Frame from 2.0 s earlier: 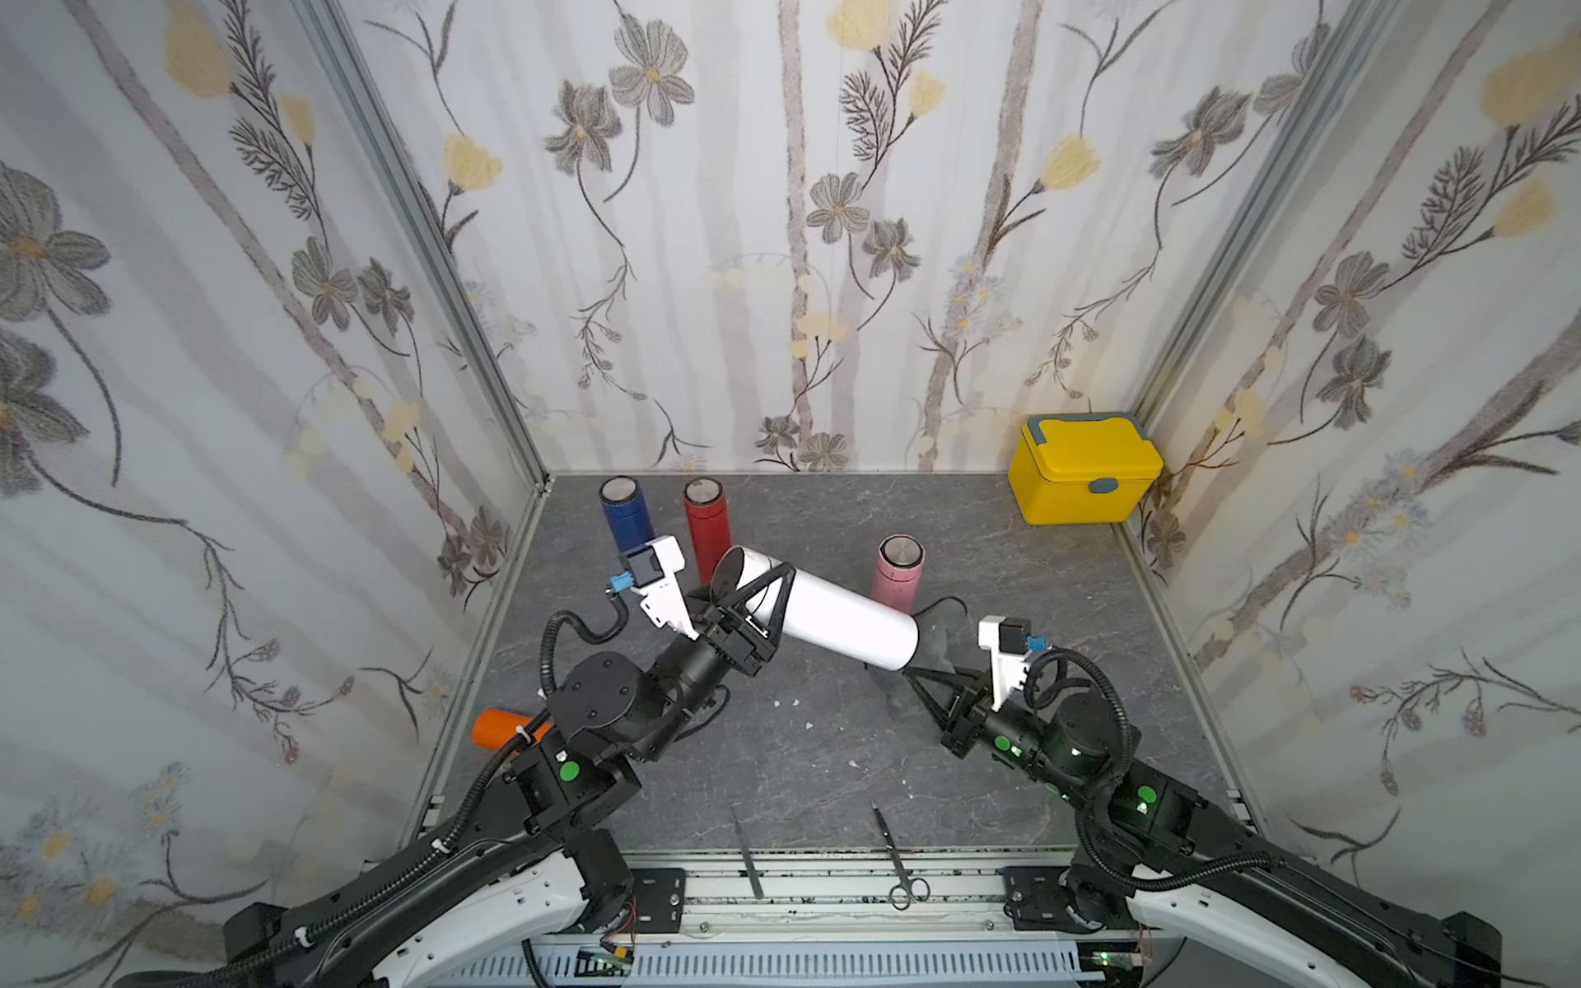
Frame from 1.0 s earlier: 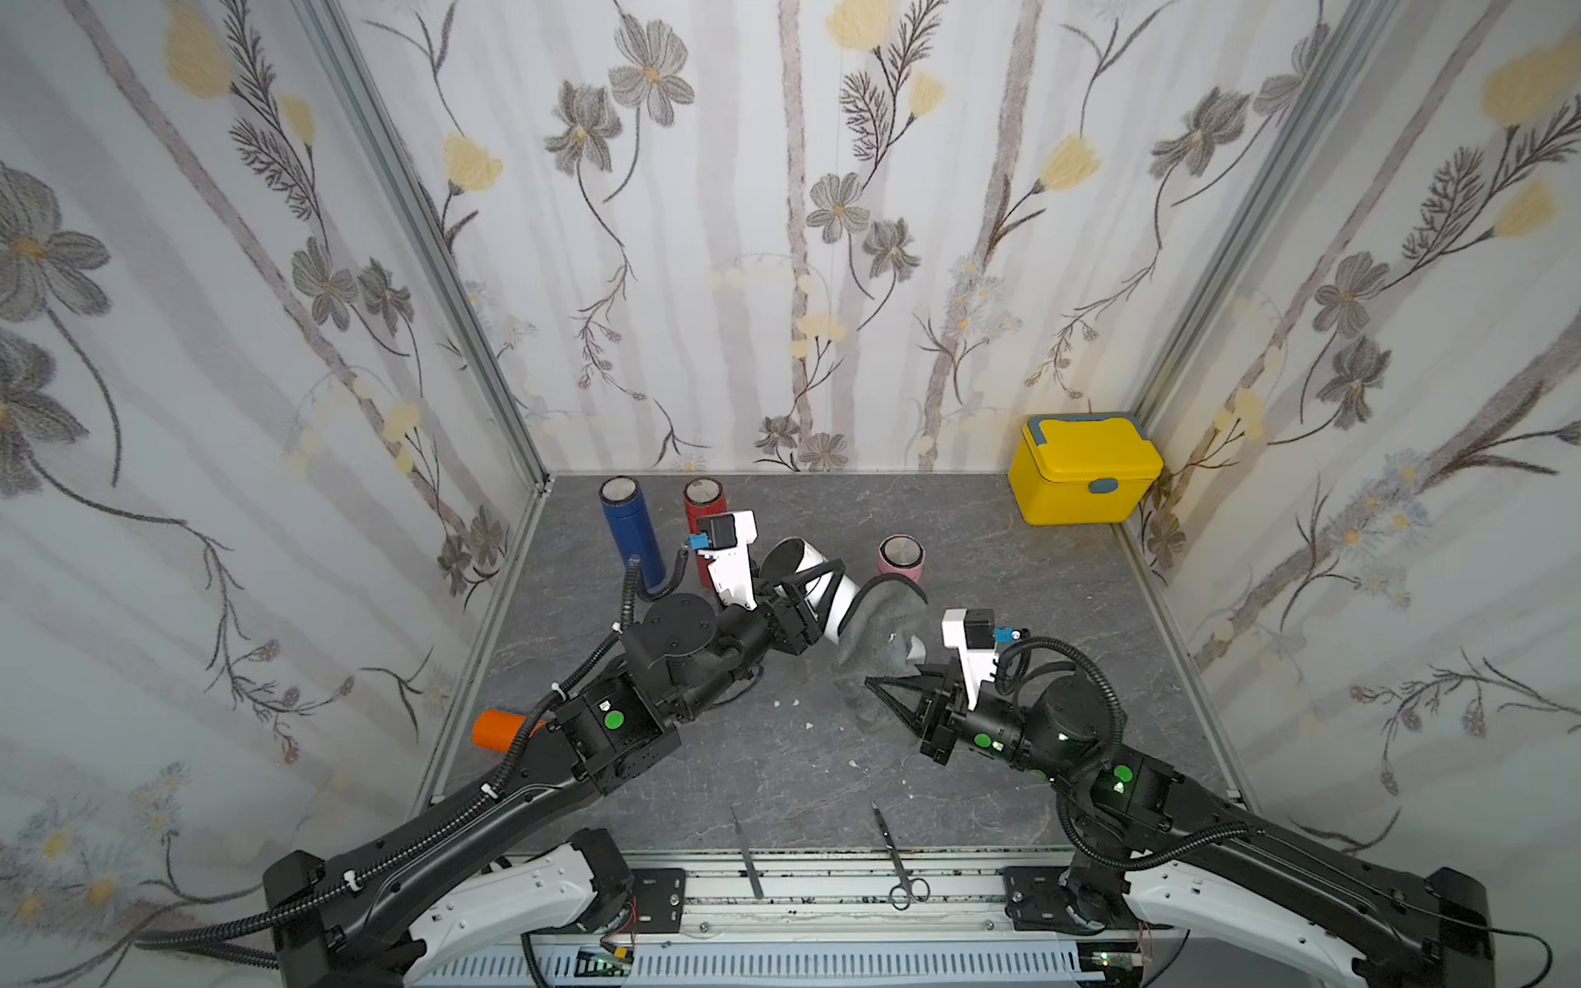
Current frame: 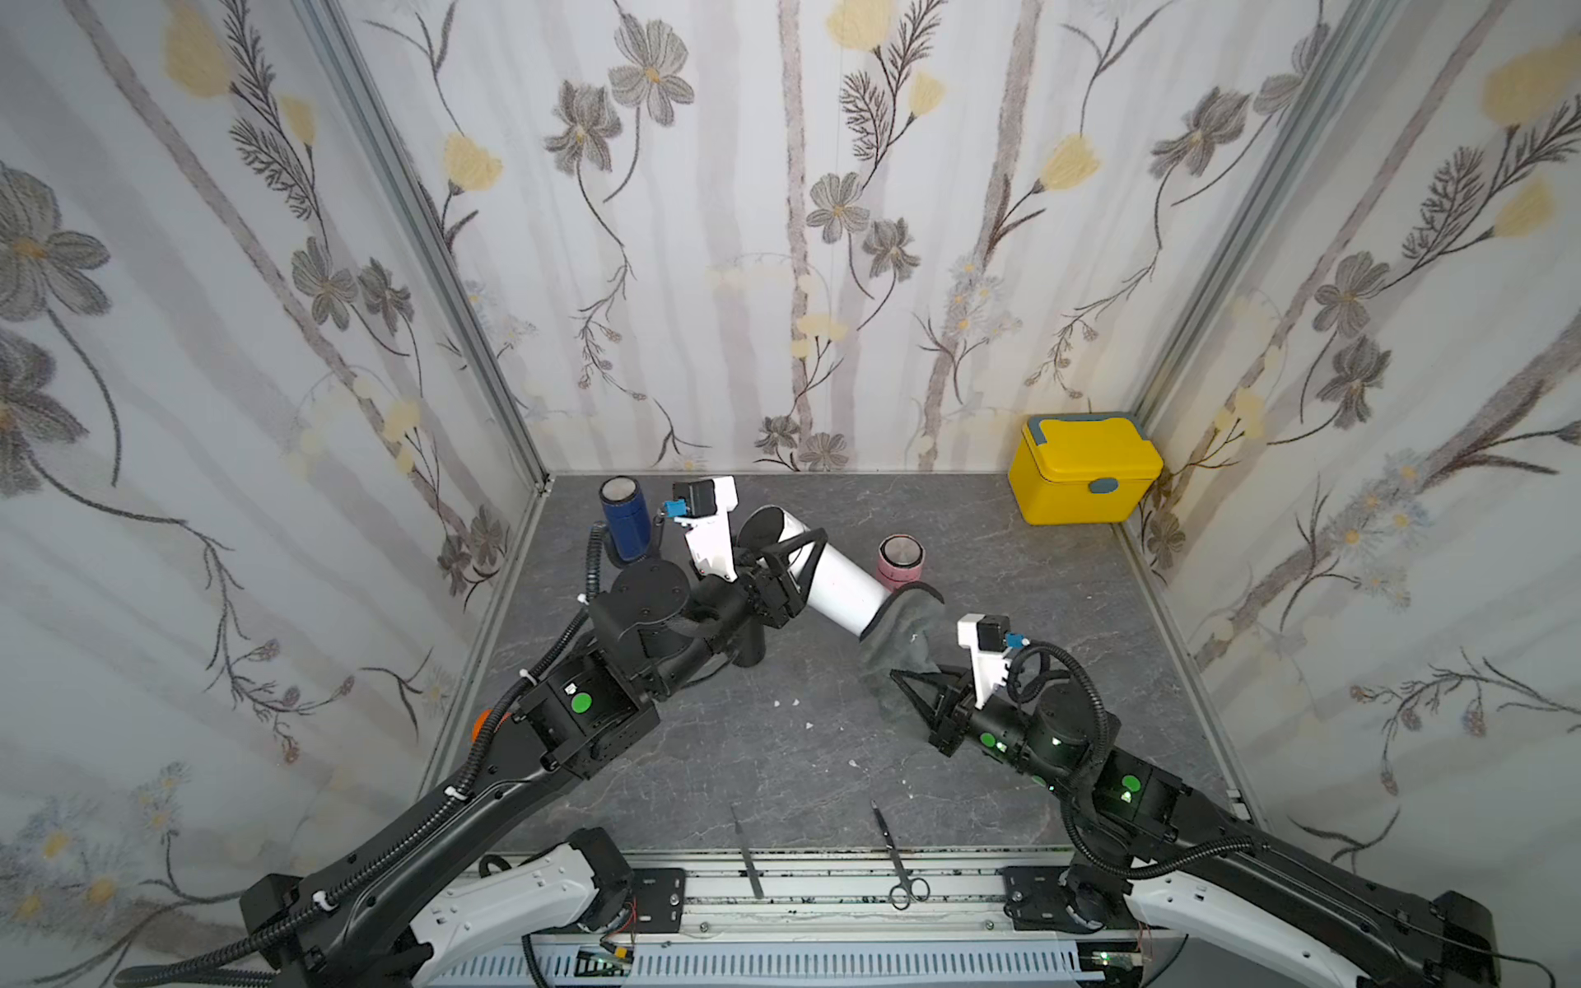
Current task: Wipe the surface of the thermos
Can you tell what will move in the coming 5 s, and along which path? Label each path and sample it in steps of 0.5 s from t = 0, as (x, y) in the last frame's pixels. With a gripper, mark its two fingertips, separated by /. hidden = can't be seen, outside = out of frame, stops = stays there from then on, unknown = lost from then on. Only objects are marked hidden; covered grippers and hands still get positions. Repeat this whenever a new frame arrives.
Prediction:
white thermos: (825, 576) (832, 573) (830, 515) (810, 493) (805, 518) (803, 533) stops
grey cloth: (904, 650) (922, 637) (956, 620) (973, 613) (984, 615) (992, 617) (1002, 614) (1013, 610) (1018, 631) stops
robot's left gripper: (785, 531)/(823, 536) (793, 529)/(828, 533) (781, 473)/(820, 471) (787, 446)/(827, 447) (791, 477)/(826, 480) (784, 499)/(820, 502) (771, 469)/(834, 471) (816, 447)/(885, 455) (870, 505)/(935, 522) (885, 547)/(947, 566) (879, 566)/(935, 583)
robot's right gripper: (894, 670)/(898, 666) (904, 648)/(909, 645) (954, 638)/(958, 634) (960, 626)/(964, 624) (968, 629)/(974, 627) (977, 630)/(983, 628) (973, 627)/(979, 625) (993, 607)/(999, 607) (1003, 626)/(1008, 628) stops

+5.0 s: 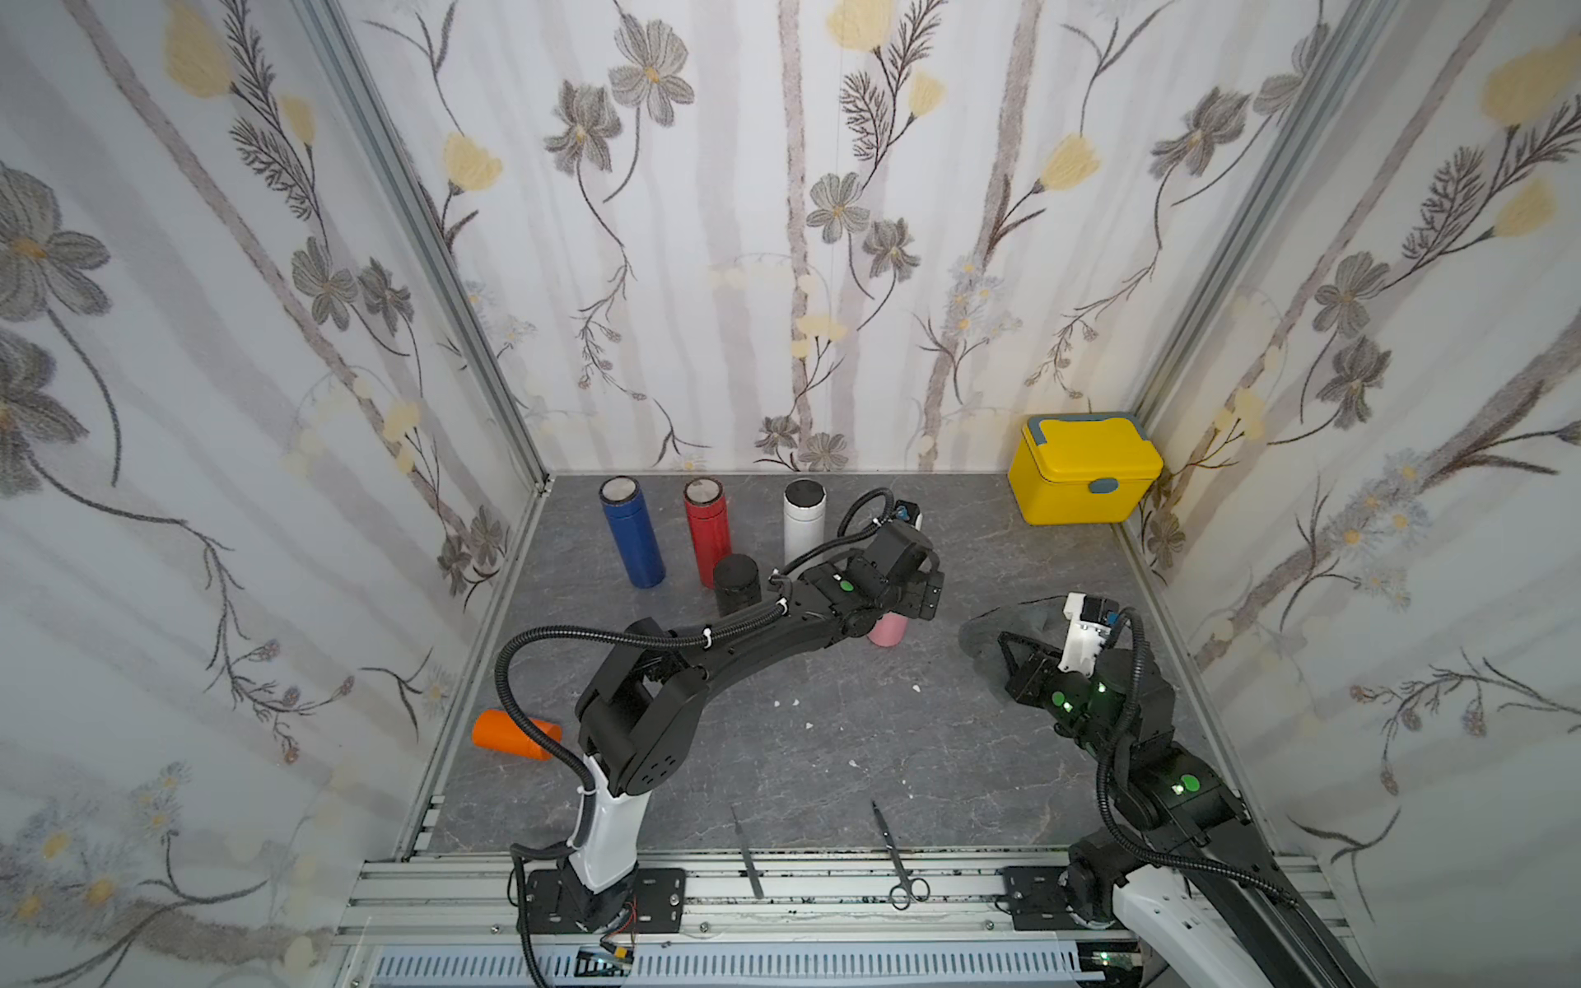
pink thermos: (894, 590) (899, 595) (892, 615) (879, 640) (865, 664) (857, 678) (857, 675) (861, 633) (860, 617) stops
grey cloth: (1015, 642) (1010, 645) (939, 632) (926, 661) (914, 689) (907, 670) (903, 678) (906, 639) (915, 641) (926, 659) (895, 633)
robot's left gripper: (879, 566)/(935, 583) (889, 562)/(922, 572) (881, 576)/(918, 586) (849, 590)/(888, 598) (854, 620)/(887, 642) (862, 633)/(891, 663) (854, 634)/(883, 661) (844, 591)/(881, 597) (842, 587)/(880, 585) (823, 580)/(862, 578) (826, 581)/(866, 579)
robot's right gripper: (1004, 635)/(1009, 637) (997, 642)/(1002, 643) (933, 643)/(936, 641) (918, 663)/(922, 662) (890, 639)/(892, 637) (890, 674)/(892, 673) (885, 685)/(887, 683) (900, 639)/(902, 637) (882, 625)/(886, 623) (907, 666)/(912, 665) (856, 630)/(861, 628)

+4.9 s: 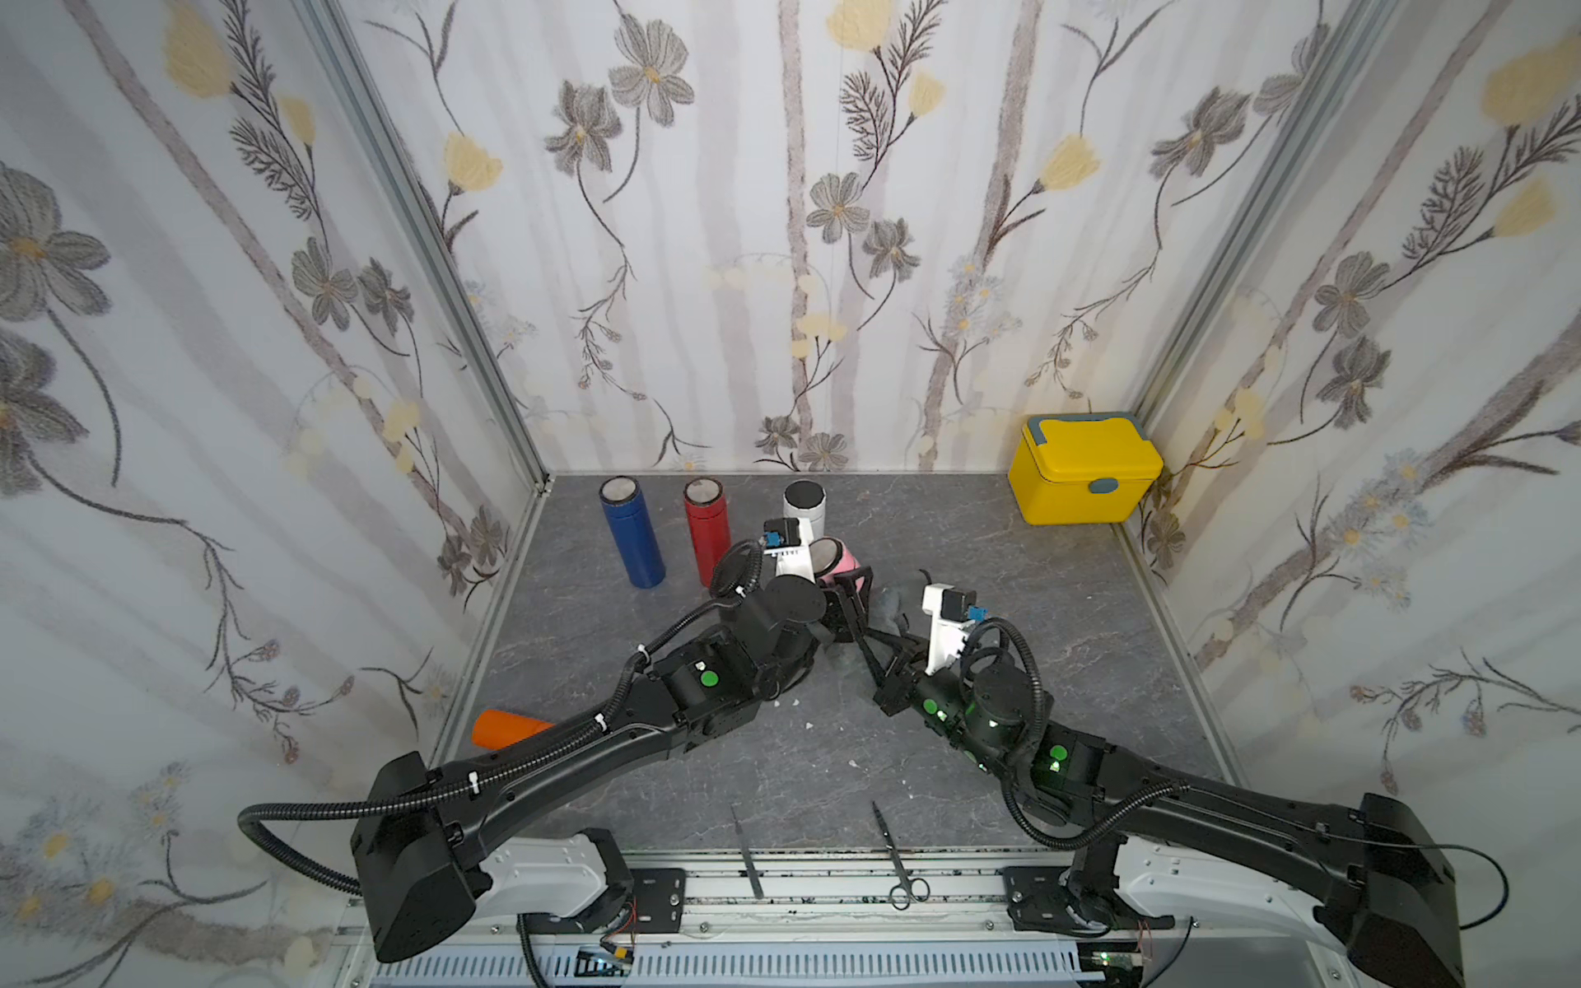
pink thermos: (857, 608) (850, 600) (880, 662) (870, 650) (861, 637) (874, 598) (885, 585) (872, 578) (889, 588) (885, 637) (876, 641)
grey cloth: (884, 627) (936, 655) (899, 576) (903, 603) (907, 631) (921, 655) (934, 665) (949, 674) (944, 655) (964, 605) (937, 619)
robot's left gripper: (830, 578)/(869, 576) (820, 569)/(858, 579) (870, 621)/(893, 655) (866, 631)/(890, 663) (861, 587)/(892, 612) (858, 561)/(894, 573) (864, 564)/(902, 567) (838, 546)/(872, 549) (860, 552)/(890, 567) (876, 603)/(899, 634) (869, 603)/(895, 632)
robot's right gripper: (858, 627)/(863, 626) (924, 663)/(929, 663) (886, 587)/(887, 587) (892, 673)/(894, 673) (893, 623)/(896, 622) (892, 663)/(895, 662) (889, 649)/(893, 648) (931, 679)/(935, 678) (927, 661)/(931, 660) (945, 599)/(950, 599) (908, 598)/(911, 597)

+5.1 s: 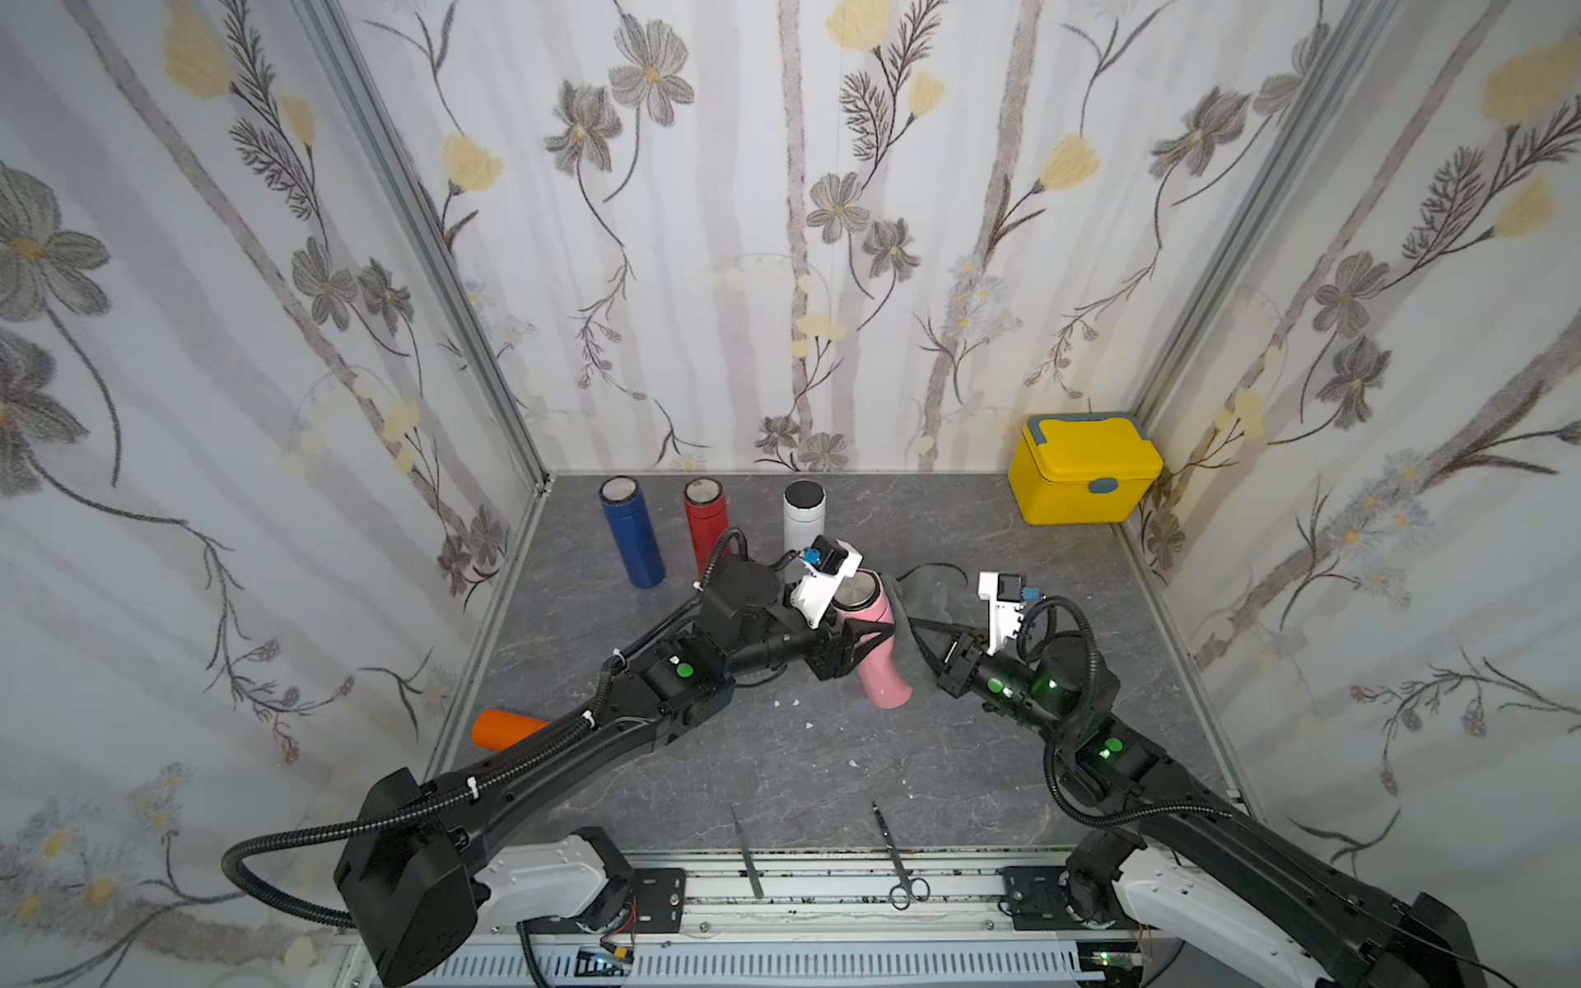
pink thermos: (874, 640) (857, 650) (835, 672) (813, 664) (833, 672) (841, 676) (842, 675) (847, 667) (845, 630) (857, 607) (852, 601)
grey cloth: (929, 625) (949, 630) (877, 585) (830, 571) (874, 588) (872, 610) (876, 631) (885, 601) (926, 656) (950, 657) (948, 647)
robot's left gripper: (865, 599)/(891, 627) (850, 607)/(879, 633) (828, 634)/(858, 660) (802, 629)/(836, 646) (826, 639)/(857, 664) (838, 646)/(867, 674) (841, 640)/(870, 668) (847, 640)/(875, 667) (830, 606)/(865, 624) (819, 561)/(852, 562) (813, 557)/(840, 556)
robot's right gripper: (906, 623)/(908, 623) (933, 633)/(937, 633) (871, 603)/(873, 602) (819, 591)/(822, 590) (866, 599)/(870, 598) (835, 606)/(839, 605) (869, 663)/(873, 661) (866, 596)/(870, 596) (912, 664)/(916, 662) (941, 672)/(945, 671) (926, 658)/(929, 655)

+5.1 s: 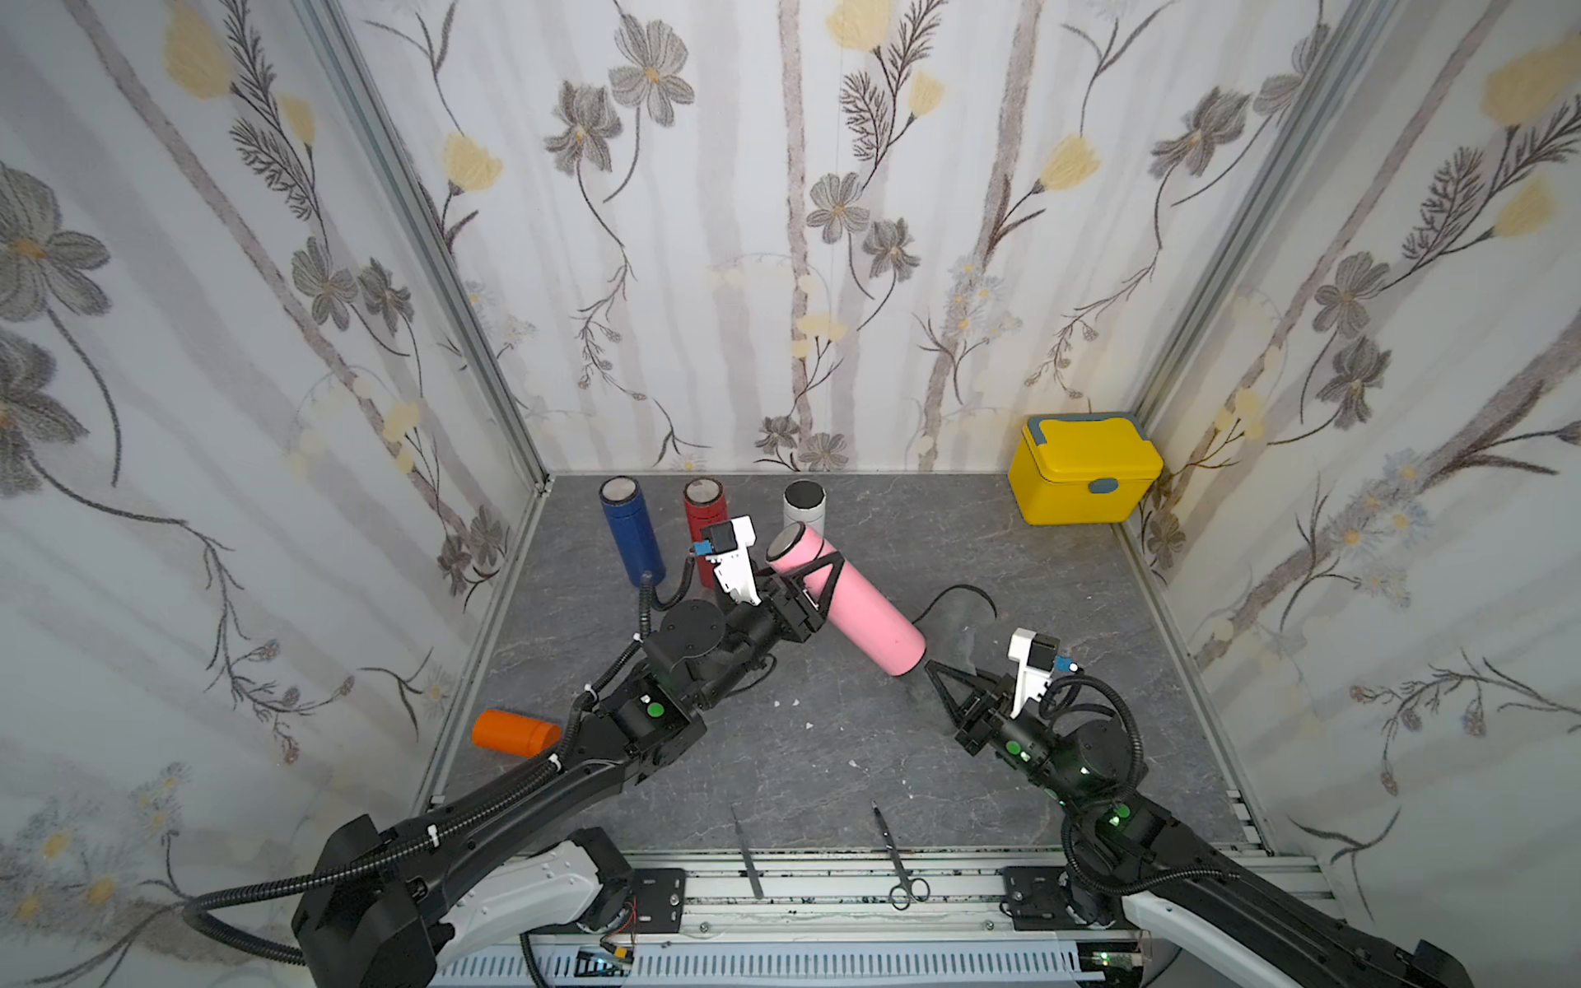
pink thermos: (850, 600) (857, 597) (865, 595) (871, 588) (876, 578) (886, 571) (897, 566) stops
grey cloth: (946, 645) (951, 648) (956, 650) (962, 649) (969, 641) (985, 642) (1003, 645) (1000, 644) (990, 636) (961, 627) (930, 601)
robot's left gripper: (809, 557)/(836, 556) (819, 554)/(844, 552) (828, 557)/(854, 557) (828, 552)/(855, 554) (837, 553)/(870, 556) (868, 520)/(905, 524) (876, 533)/(913, 540) (869, 535)/(930, 549) (841, 498)/(914, 507) (708, 558)/(783, 554) (685, 592)/(755, 587)
robot's right gripper: (928, 665)/(930, 662) (942, 686)/(943, 682) (947, 659)/(951, 658) (936, 659)/(939, 657) (964, 658)/(967, 655) (988, 640)/(992, 639) (988, 648)/(993, 648) (987, 647)/(991, 647) (980, 634)/(984, 633) (949, 633)/(953, 633) (917, 602)/(921, 601)

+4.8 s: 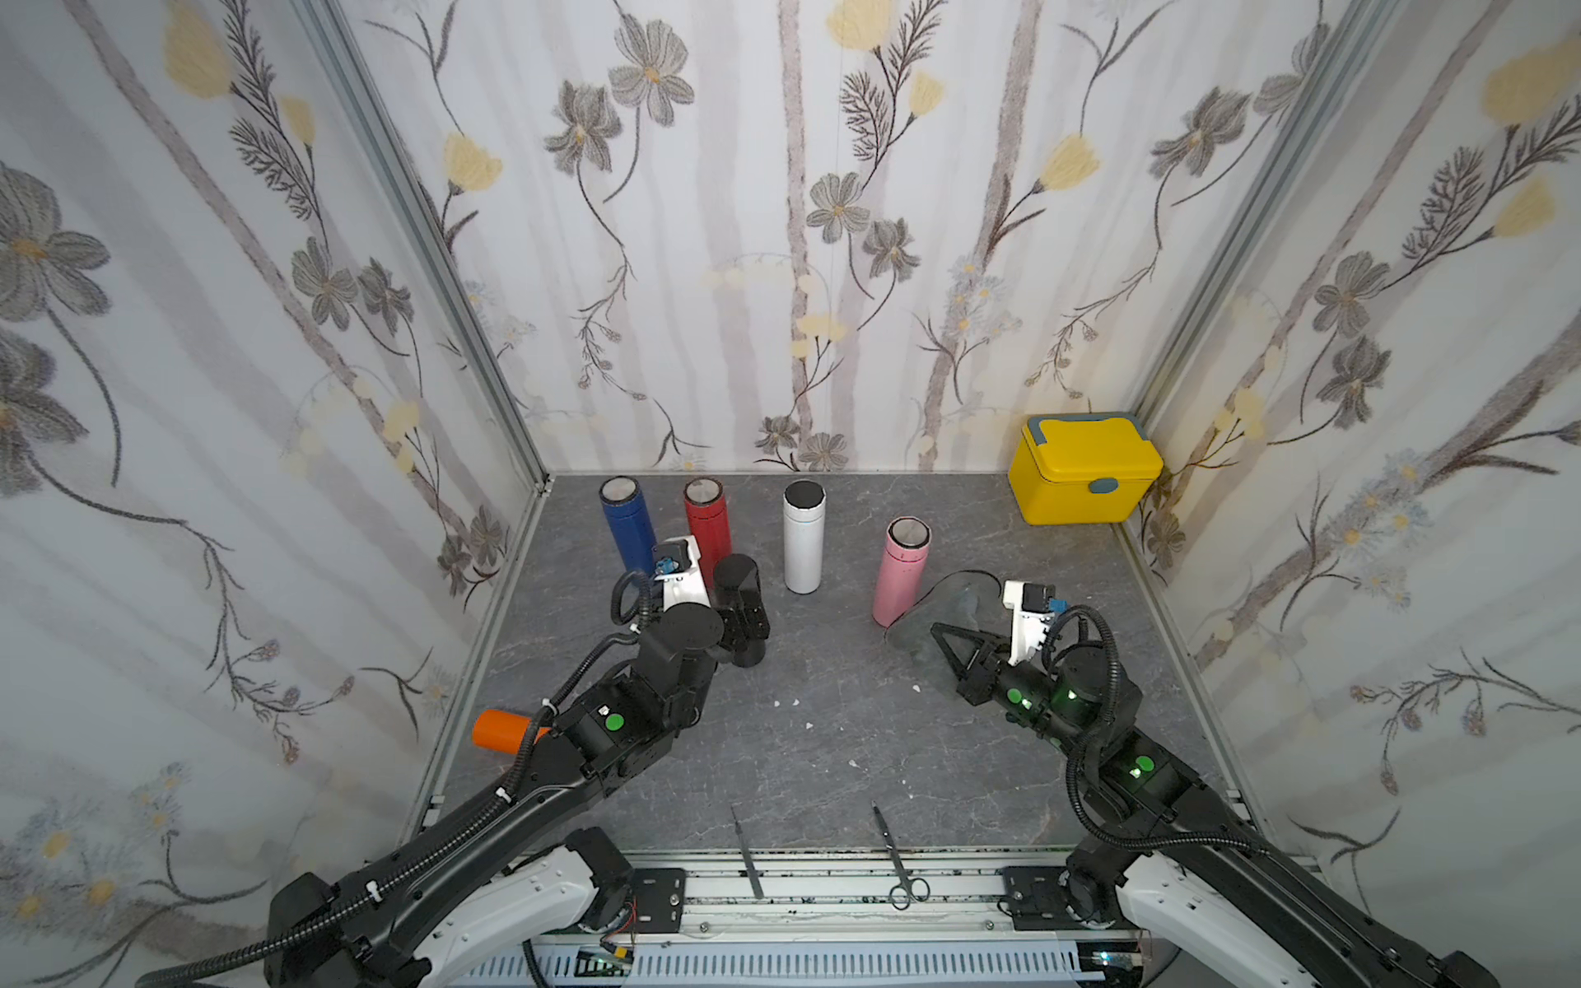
black thermos: (741, 613) (741, 613) (741, 613) (741, 613) (741, 613) (750, 616) (752, 614) (749, 608) (747, 601) (776, 596) (821, 657)
grey cloth: (946, 622) (907, 568) (847, 531) (806, 535) (786, 531) (796, 536) (797, 555) (792, 584) (787, 612) (847, 651) (853, 597)
robot's left gripper: (682, 582)/(754, 575) (685, 599)/(753, 596) (700, 591)/(765, 592) (709, 583)/(766, 586) (718, 578)/(768, 581) (727, 580)/(765, 585) (749, 598)/(783, 612) (736, 594)/(769, 611) (733, 565)/(766, 567) (739, 568)/(774, 572) (812, 615)/(835, 645)
robot's right gripper: (935, 627)/(939, 627) (897, 577)/(901, 576) (846, 542)/(850, 541) (806, 544)/(809, 543) (785, 538)/(789, 537) (788, 542)/(791, 541) (803, 568)/(806, 567) (815, 676)/(818, 674) (771, 636)/(775, 632) (839, 680)/(845, 678) (850, 607)/(853, 607)

